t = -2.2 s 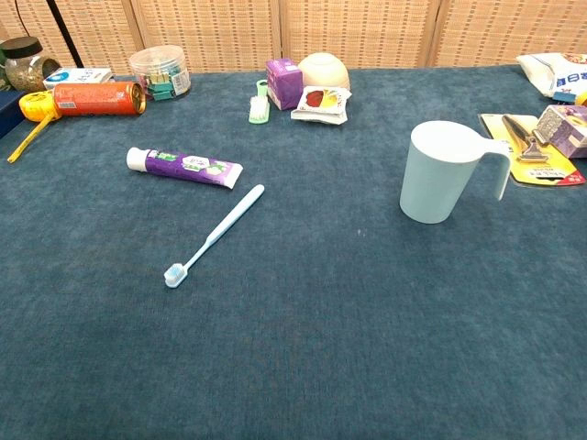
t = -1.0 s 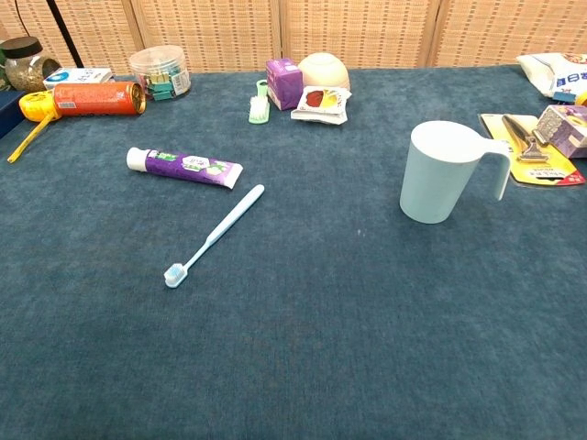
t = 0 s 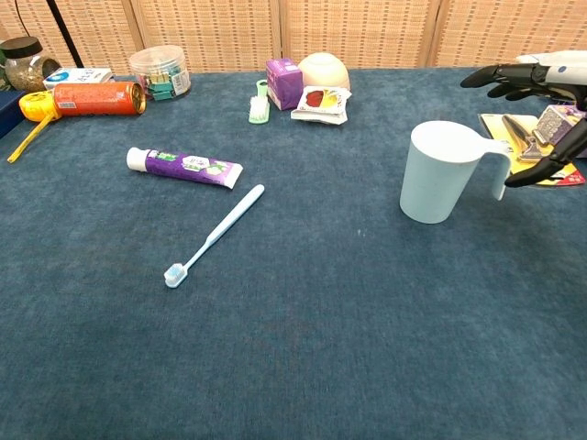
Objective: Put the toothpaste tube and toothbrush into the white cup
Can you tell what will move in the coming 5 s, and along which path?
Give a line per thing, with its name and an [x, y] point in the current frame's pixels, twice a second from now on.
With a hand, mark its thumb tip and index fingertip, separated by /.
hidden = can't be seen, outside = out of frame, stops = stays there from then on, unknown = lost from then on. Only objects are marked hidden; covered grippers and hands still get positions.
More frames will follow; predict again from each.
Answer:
white cup with handle: [443, 170] [443, 170] [434, 165] [384, 155] [333, 167] [296, 194] [283, 198] stops
right robot hand: [506, 182]/[461, 84] [461, 190]/[427, 100] [442, 181]/[415, 115] [391, 173]/[362, 107] [339, 188]/[306, 120] [305, 217]/[268, 151] [290, 218]/[256, 153] [305, 207]/[259, 122] [401, 160]/[392, 57] [523, 106]/[585, 18] outside

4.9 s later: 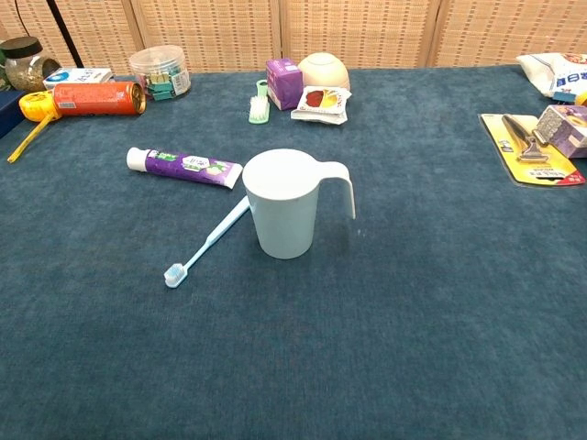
purple toothpaste tube: [184, 167] [184, 167] [184, 167] [184, 167] [184, 167] [179, 161] [194, 115] [237, 73] [285, 70] [319, 103] [323, 126]
left robot hand: outside [35, 189]/[93, 71] [143, 168]/[197, 85] [178, 180]/[227, 112] [185, 188]/[223, 138] [193, 170]/[206, 149] [206, 122]/[217, 94] [249, 65]/[248, 33] [297, 50]/[287, 19] [330, 97]/[320, 57] [333, 121]/[325, 85]

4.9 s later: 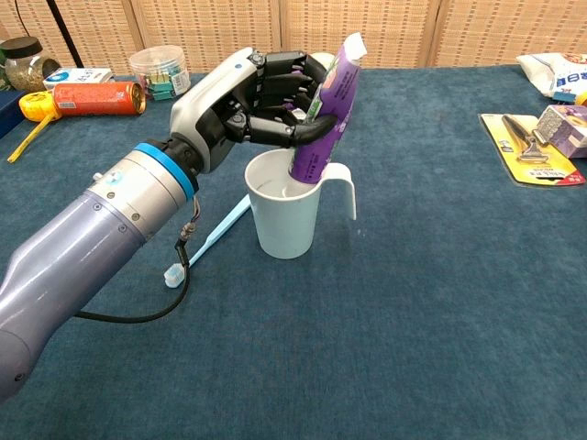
purple toothpaste tube: [325, 125] [318, 131] [305, 143] [279, 177] stops
left robot hand: [335, 119]/[327, 82] [327, 128]/[320, 92] [318, 128]/[316, 89] [297, 109]/[317, 62] [257, 86]/[276, 18] [194, 126]/[232, 56] [183, 164]/[235, 116] [194, 198]/[248, 161] [199, 216]/[251, 183] [209, 230]/[256, 198] [201, 234]/[251, 206]

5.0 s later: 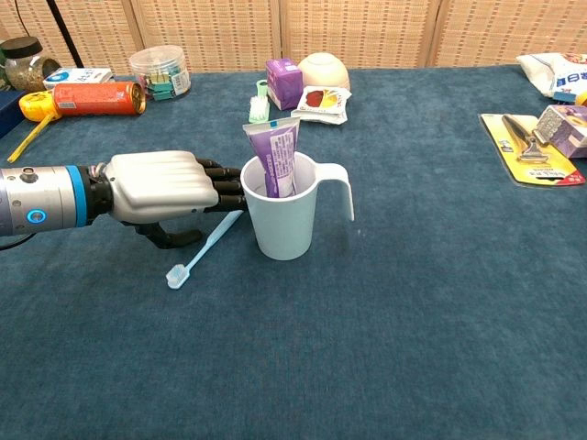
light blue toothbrush: [215, 236] [219, 236] [221, 236] [221, 236] [221, 236] [221, 236] [221, 236] [221, 236] [221, 236] [221, 236] [211, 224]
left robot hand: [201, 234]/[251, 206] [166, 226]/[221, 211] [177, 223]/[224, 205] [188, 228]/[231, 212] [201, 227]/[235, 215] [205, 227]/[235, 219] [202, 225]/[228, 212] [197, 234]/[226, 212] [205, 238]/[227, 221] [211, 236]/[223, 229] [203, 224]/[214, 219]

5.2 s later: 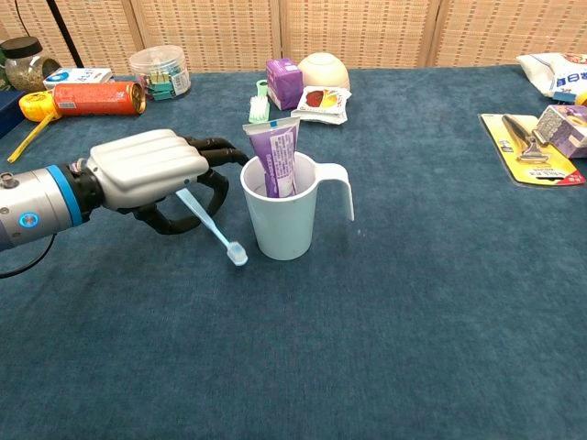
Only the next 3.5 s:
light blue toothbrush: [206, 220] [182, 151] [136, 37] [247, 46] [277, 62] [274, 83] [297, 135] [310, 167]
left robot hand: [200, 220]/[210, 214] [172, 155]/[181, 144] [136, 60]/[143, 46] [246, 63]/[252, 50] [276, 73]/[283, 60] [274, 97]/[280, 83] [278, 104]/[294, 89] [249, 73]/[265, 76]

